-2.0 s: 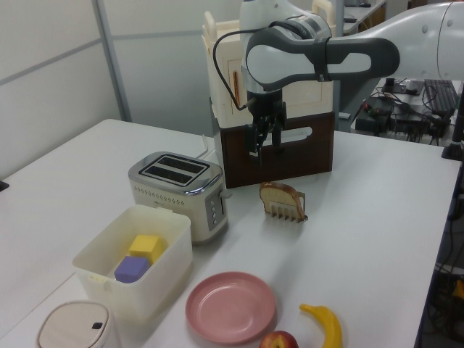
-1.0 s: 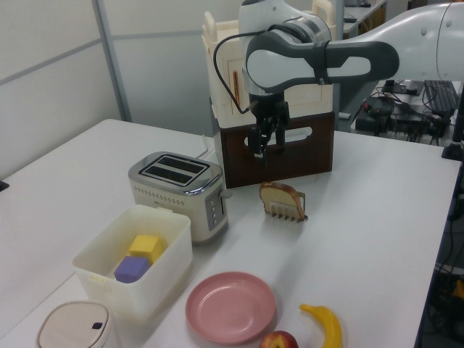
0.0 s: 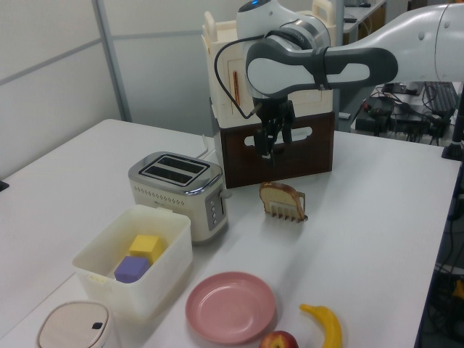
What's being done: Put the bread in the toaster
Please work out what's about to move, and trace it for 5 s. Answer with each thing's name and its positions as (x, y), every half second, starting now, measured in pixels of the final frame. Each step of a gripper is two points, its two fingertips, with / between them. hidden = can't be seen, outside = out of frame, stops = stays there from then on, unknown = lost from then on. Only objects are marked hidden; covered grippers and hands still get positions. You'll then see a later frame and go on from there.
gripper: (287, 142)/(271, 163) (295, 151)/(280, 172) (299, 162)/(286, 185) (295, 169)/(283, 190) (292, 175)/(284, 190) (290, 182)/(287, 188) (289, 184)/(288, 185) (289, 182)/(287, 186) (293, 170)/(280, 192) (292, 169)/(279, 192) (287, 180)/(278, 197)

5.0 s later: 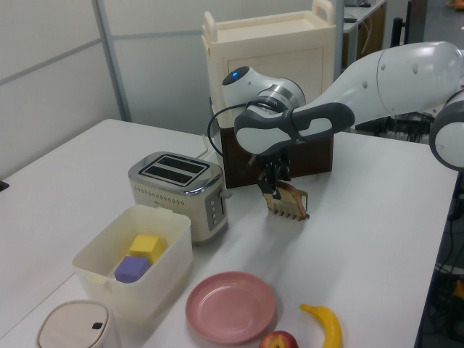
slice of bread: (283, 199) (282, 200) (278, 190) (273, 175) (263, 155) (227, 135) (199, 120) (184, 133) (181, 145) (184, 152) (186, 156)
gripper: (287, 179)/(277, 197) (283, 187)/(282, 191) (281, 177)/(280, 180) (278, 161)/(277, 163) (270, 141)/(268, 143) (237, 124)/(234, 126) (210, 111)/(207, 112) (195, 128)/(192, 128) (191, 138)/(189, 139) (195, 147)/(192, 148) (200, 152)/(197, 154)

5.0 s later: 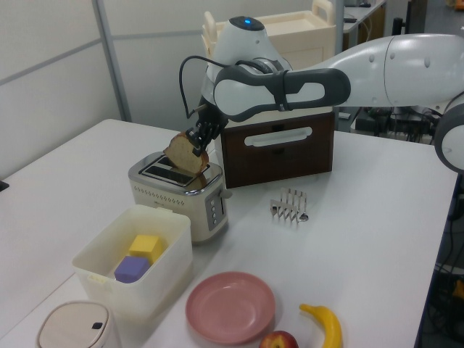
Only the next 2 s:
slice of bread: (186, 155) (180, 167) (177, 170) stops
gripper: (200, 152)/(197, 154) (208, 149)/(192, 158) (213, 140)/(190, 152) (239, 136)/(218, 150) (263, 142)/(245, 159)

